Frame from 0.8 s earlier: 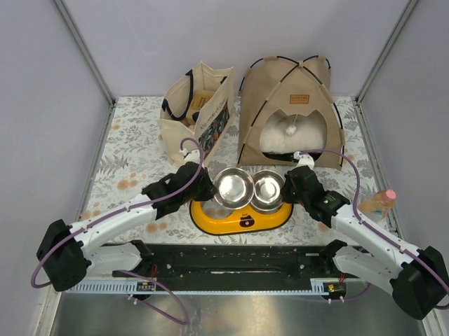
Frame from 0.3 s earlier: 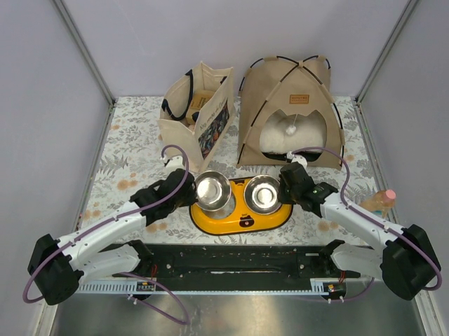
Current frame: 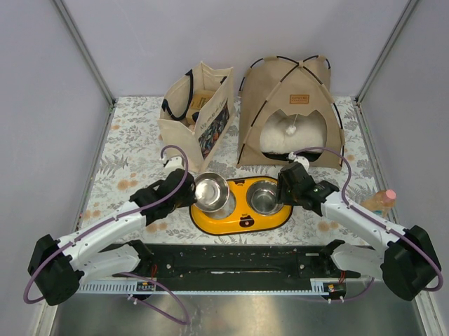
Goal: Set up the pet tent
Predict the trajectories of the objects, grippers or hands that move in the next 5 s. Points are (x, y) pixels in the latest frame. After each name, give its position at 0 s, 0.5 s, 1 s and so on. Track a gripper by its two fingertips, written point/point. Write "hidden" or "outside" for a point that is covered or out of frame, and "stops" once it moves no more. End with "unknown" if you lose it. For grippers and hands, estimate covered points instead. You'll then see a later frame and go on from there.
steel bowl: (210, 192) (216, 197) (219, 199) (221, 200) (222, 200) (222, 200) (222, 200) (221, 198) (219, 195) (211, 192) (211, 192)
yellow double bowl holder: (241, 206) (241, 206) (243, 206) (244, 205) (246, 205) (246, 205) (246, 205) (245, 203) (242, 201) (234, 198) (234, 198)
robot's left gripper: (193, 195)/(193, 195) (198, 198)/(198, 198) (202, 201)/(203, 201) (207, 202)/(207, 202) (203, 205)/(211, 202) (195, 199)/(211, 195) (189, 208)/(210, 203) (194, 210)/(212, 203) (190, 201)/(207, 194) (182, 191)/(202, 183) (159, 187)/(182, 180)
robot's right gripper: (277, 198)/(288, 198) (279, 192)/(294, 194) (279, 192)/(294, 194) (279, 192)/(294, 194) (279, 192)/(293, 193) (279, 191)/(294, 193) (280, 196)/(302, 198) (275, 201)/(294, 203) (274, 204)/(290, 206) (265, 196)/(287, 199) (313, 175)/(339, 181)

